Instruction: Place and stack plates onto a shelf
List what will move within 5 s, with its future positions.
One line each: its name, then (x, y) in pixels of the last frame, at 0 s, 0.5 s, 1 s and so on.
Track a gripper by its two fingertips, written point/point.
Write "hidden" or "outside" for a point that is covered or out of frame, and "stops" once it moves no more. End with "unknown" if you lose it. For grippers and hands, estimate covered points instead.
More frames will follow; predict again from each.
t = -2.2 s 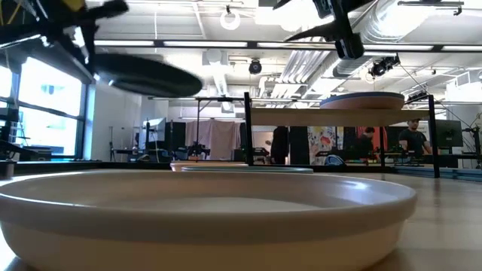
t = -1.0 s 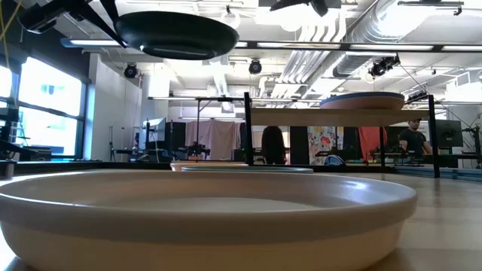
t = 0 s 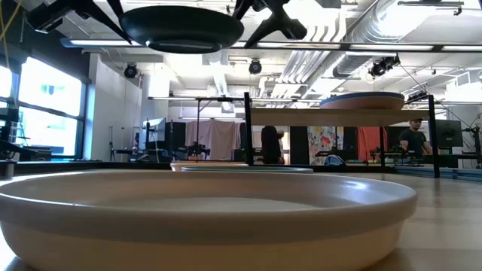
dark green plate: (182, 29) (184, 29) (192, 31) (210, 38) (253, 37) (303, 32) (339, 45) (362, 51) (366, 58) (366, 59) (369, 54)
robot's left gripper: (136, 41)/(136, 42) (139, 39)/(138, 40) (140, 38)/(134, 43) (143, 36)/(133, 44) (145, 34)/(136, 41) (145, 40)/(141, 44) (149, 49)/(147, 54) (149, 54)/(146, 58) (151, 53)/(149, 57) (153, 52)/(151, 55) (154, 51)/(152, 55)
robot's right gripper: (231, 35)/(245, 48) (238, 40)/(240, 42) (239, 41)/(239, 42) (252, 48)/(252, 48) (297, 36)/(297, 36) (338, 24)/(338, 24) (376, 44)/(376, 44) (404, 50)/(404, 50) (402, 56)/(402, 56) (404, 65)/(404, 65) (398, 62)/(398, 62)

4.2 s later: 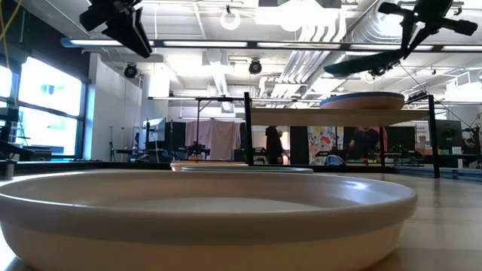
dark green plate: (364, 62) (367, 57) (370, 52) (369, 49) (353, 57) (360, 73) (366, 86) stops
robot's right gripper: (401, 59)/(401, 59) (394, 62)/(394, 62) (402, 56)/(402, 56) (403, 57)/(403, 57) (386, 67)/(386, 67) (398, 84)/(398, 84) (402, 89)/(402, 89) (400, 88)/(400, 88) (399, 87)/(399, 87) stops

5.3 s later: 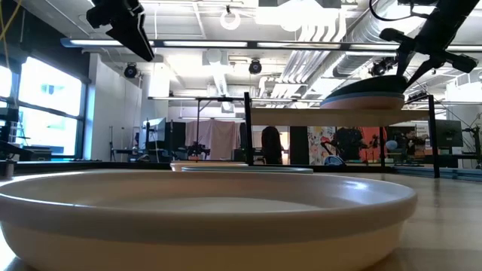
robot's left gripper: (154, 58)/(152, 61) (154, 59)/(153, 62) (156, 58)/(155, 60) (125, 74)/(123, 72) (40, 97)/(22, 93) outside outside outside outside outside (54, 114)/(54, 113)
robot's right gripper: (396, 84)/(403, 88) (400, 75)/(407, 78) (399, 82)/(407, 86) (362, 45)/(368, 52) (341, 28)/(347, 37) (322, 19)/(328, 30) (322, 13)/(328, 24) (323, 12)/(328, 24) (322, 13)/(328, 24) (324, 12)/(329, 23) (322, 14)/(327, 31)

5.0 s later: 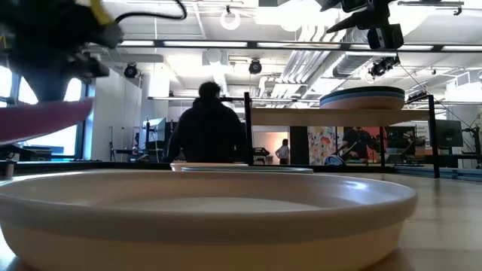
purple plate: (24, 122) (138, 73) (197, 59) (218, 46) (220, 46) (218, 50) (224, 45) (226, 45) (239, 43) (286, 38) (340, 40)
robot's left gripper: (54, 114)/(54, 113) (143, 61)/(143, 61) (175, 45)/(175, 45) (189, 38)/(189, 38) (187, 40)/(187, 40) (186, 42)/(186, 42) (190, 39)/(190, 39) (192, 39)/(194, 39) (194, 45)/(200, 41) (198, 12)/(203, 6) (187, 7)/(191, 1)
robot's right gripper: (322, 14)/(327, 31) (306, 7)/(311, 27) outside/(295, 7) outside (267, 3)/(274, 9) (254, 23)/(263, 29) (253, 33)/(261, 38) (257, 35)/(258, 36) (264, 39)/(264, 39) (317, 26)/(317, 26) (371, 34)/(371, 34)

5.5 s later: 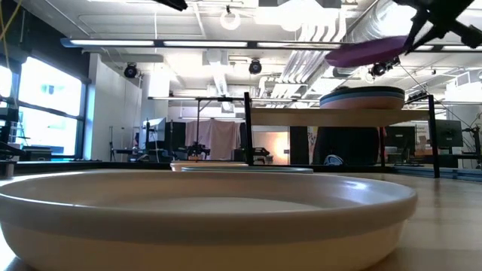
purple plate: (368, 51) (369, 66) (361, 79) (360, 87) (360, 89) (361, 89) (362, 86) (362, 89) stops
robot's left gripper: (183, 10)/(186, 10) (179, 16)/(182, 16) (175, 21)/(179, 22) (173, 23)/(176, 25) (173, 24)/(176, 25) (173, 24)/(176, 25) (173, 23)/(177, 24) (175, 23)/(179, 23) (175, 23)/(179, 23) (180, 30)/(183, 31) (174, 57)/(176, 57)
robot's right gripper: (401, 53)/(401, 53) (400, 70)/(400, 70) (392, 81)/(392, 81) (384, 89)/(384, 89) (388, 90)/(390, 92) (383, 87)/(389, 91) (381, 77)/(388, 82) (378, 79)/(386, 84) (383, 82)/(392, 87) (379, 72)/(388, 78) (338, 26)/(342, 36)

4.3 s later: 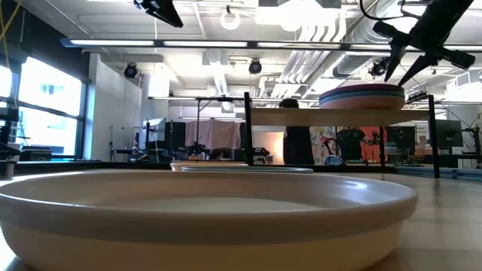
small beige plate: (209, 167) (209, 167) (209, 167) (209, 167) (209, 167) (209, 167) (205, 168) (191, 168) (191, 129) (208, 61) (218, 20)
robot's left gripper: (178, 27)/(181, 27) (177, 40)/(181, 41) (171, 80)/(171, 82) (173, 109)/(170, 111) (183, 139)/(179, 143) (184, 162)/(179, 166) (182, 171)/(177, 174) (176, 172)/(176, 173) (175, 134)/(175, 134) (183, 62)/(182, 62) (192, 30)/(192, 30)
robot's right gripper: (386, 83)/(395, 87) (351, 41)/(356, 49) (335, 24)/(339, 35) (339, 16)/(342, 28) (338, 17)/(341, 29) (338, 17)/(341, 29) (338, 18)/(341, 29) (338, 17)/(341, 29) outside outside outside

